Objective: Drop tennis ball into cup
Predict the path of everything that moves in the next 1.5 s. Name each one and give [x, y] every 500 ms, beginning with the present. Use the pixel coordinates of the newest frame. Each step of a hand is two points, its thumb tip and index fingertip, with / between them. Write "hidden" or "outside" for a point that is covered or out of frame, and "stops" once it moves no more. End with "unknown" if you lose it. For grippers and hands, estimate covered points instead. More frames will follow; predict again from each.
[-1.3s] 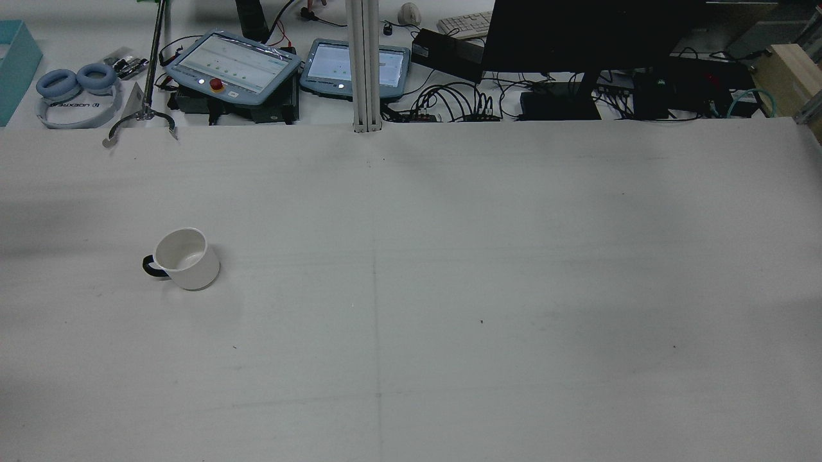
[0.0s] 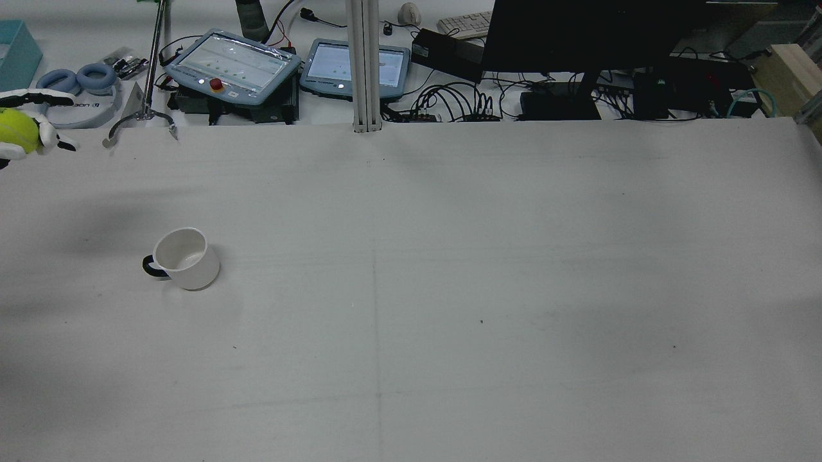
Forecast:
yellow tennis ball: [13, 132] [113, 189] [151, 222] [177, 249]
black and white robot hand: [22, 154]/[73, 101] [121, 208]/[170, 161] [160, 229]/[202, 178] [166, 229]/[206, 180]

